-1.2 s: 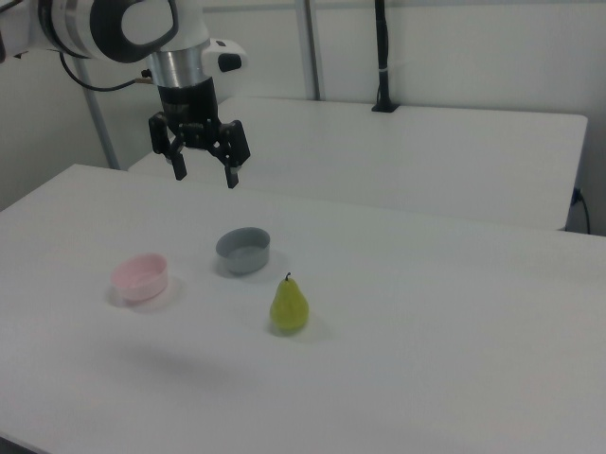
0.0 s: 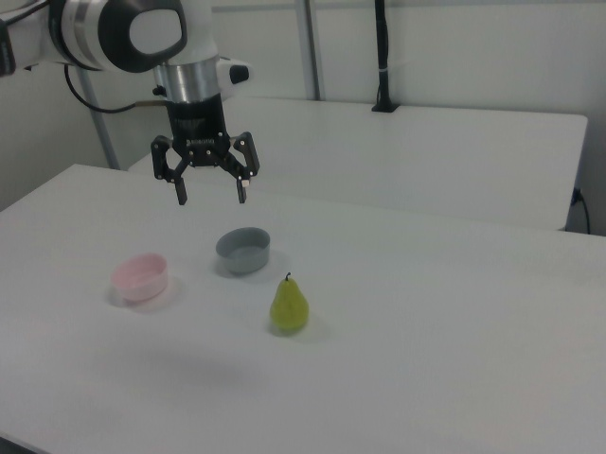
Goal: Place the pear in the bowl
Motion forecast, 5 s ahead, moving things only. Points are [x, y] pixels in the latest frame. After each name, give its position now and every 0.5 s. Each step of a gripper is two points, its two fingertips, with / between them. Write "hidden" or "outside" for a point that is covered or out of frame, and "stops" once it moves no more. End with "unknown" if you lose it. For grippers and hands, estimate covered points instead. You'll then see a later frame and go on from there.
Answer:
green pear: [289, 305] [289, 305] [289, 305] [290, 305] [288, 292] [279, 255] [250, 206] [212, 201] [172, 212] [132, 224] [130, 242]
gripper: [241, 201]/[187, 202] [267, 250]/[218, 250] [292, 273]/[249, 270] [305, 297]/[263, 293] [310, 309]/[280, 306] [300, 260]/[269, 257] [270, 209]/[238, 204] [226, 180]/[195, 174] [163, 186]/[134, 180] [144, 221]/[116, 217] [146, 250]/[118, 247]

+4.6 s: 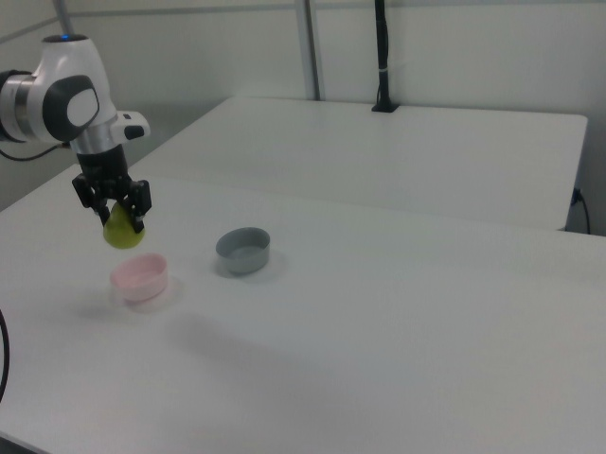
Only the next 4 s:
green pear: [123, 226] [131, 247] [140, 267] stops
gripper: [139, 230]/[111, 226] [147, 254]/[120, 252] [157, 269]/[130, 267] [158, 270]/[128, 268] [152, 251]/[115, 248] [164, 226]/[126, 221] [177, 205]/[140, 196] [224, 184]/[181, 174] [231, 180]/[185, 175]

